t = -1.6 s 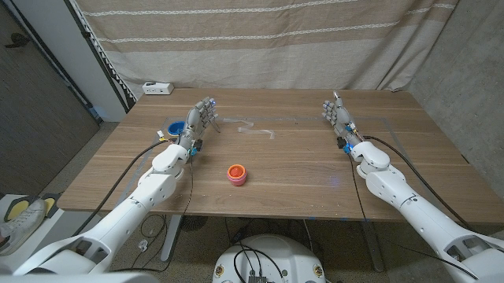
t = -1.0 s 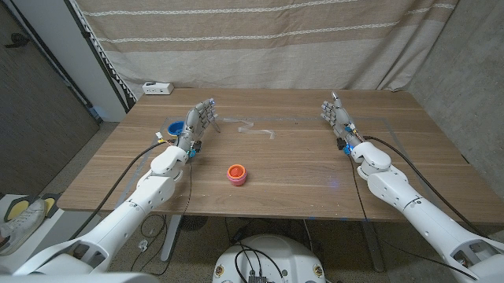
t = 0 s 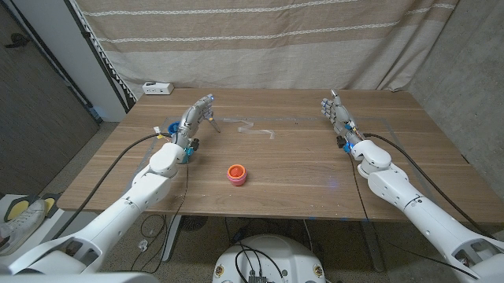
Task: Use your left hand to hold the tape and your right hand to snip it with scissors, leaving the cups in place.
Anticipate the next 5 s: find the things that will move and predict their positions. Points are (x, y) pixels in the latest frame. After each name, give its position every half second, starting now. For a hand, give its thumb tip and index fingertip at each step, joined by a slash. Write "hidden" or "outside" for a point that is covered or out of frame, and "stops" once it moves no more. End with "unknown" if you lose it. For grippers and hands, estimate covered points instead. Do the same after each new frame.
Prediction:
left robot hand: (213, 98)/(211, 95) (214, 98)/(212, 93) (216, 97)/(214, 92) (218, 97)/(215, 90) (218, 97)/(215, 89) (218, 98)/(214, 87) (218, 98)/(214, 86) (218, 100)/(214, 86) (219, 101)/(216, 86) stops

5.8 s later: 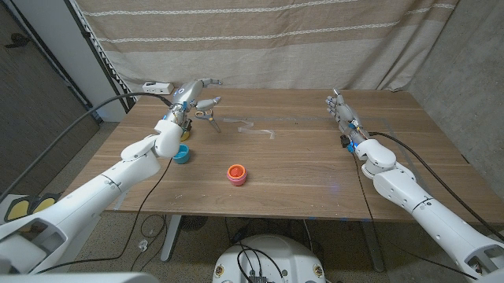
left robot hand: (220, 98)/(221, 83) (220, 98)/(222, 84) (219, 98)/(223, 84) (219, 98)/(224, 85) (219, 100)/(224, 87) (220, 101)/(225, 89) (220, 103)/(226, 91) (221, 104)/(226, 93) (219, 105)/(225, 94) (217, 106)/(224, 96) (216, 107)/(222, 97)

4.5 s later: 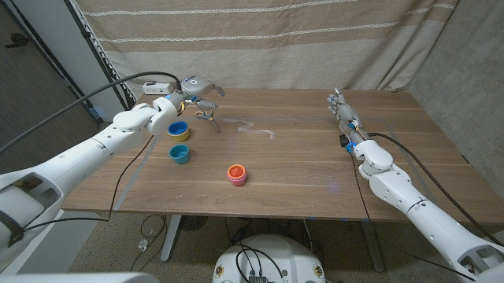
left robot hand: (217, 106)/(224, 96) (216, 107)/(222, 97) (214, 108)/(221, 97) (212, 109)/(219, 98) (211, 110)/(218, 99) (211, 112)/(218, 100) (211, 114)/(219, 102) (211, 116)/(219, 104) (211, 117)/(218, 105) stops

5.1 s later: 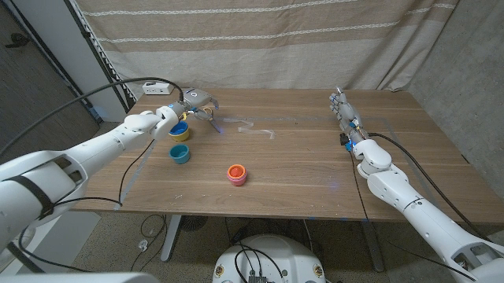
left robot hand: (211, 118)/(217, 108) (211, 119)/(217, 108) (211, 119)/(217, 108) (211, 119)/(217, 109) (211, 119)/(216, 110) (210, 119)/(215, 111) (210, 120)/(214, 113) (209, 120)/(212, 115) (208, 121)/(212, 116) stops

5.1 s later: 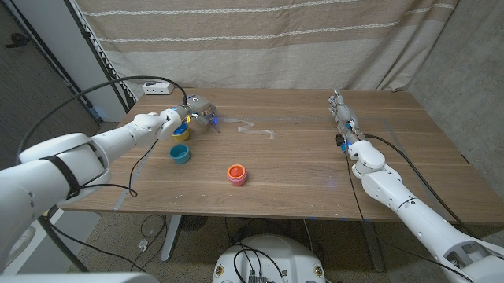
robot's left hand: (210, 119) (210, 120) (210, 120) (210, 120) (210, 121) (209, 121) (207, 125) stops

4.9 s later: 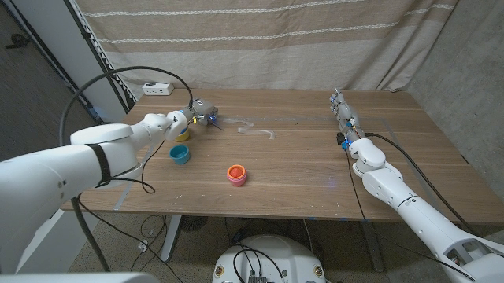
grey-handled scissors: (209, 119) (211, 119) (213, 115) (216, 110) (218, 106) (220, 104) (221, 101) (224, 97) (230, 93) (235, 90) (238, 87)
left robot hand: (206, 124)/(211, 122) (208, 124)/(213, 122) (211, 119)/(216, 117) (214, 113)/(219, 110) (217, 110)/(220, 106) (218, 108)/(221, 104) (220, 105)/(223, 101) (223, 101)/(226, 97) (228, 98)/(231, 94) (232, 95)/(235, 90) (235, 93)/(239, 87)
right robot hand: (335, 88)/(332, 96) (336, 87)/(332, 95) (337, 87)/(333, 95) (337, 86)/(333, 94) (338, 85)/(334, 94) (339, 85)/(335, 93) (340, 85)/(335, 93) (343, 84)/(337, 93) (345, 83)/(340, 92) stops

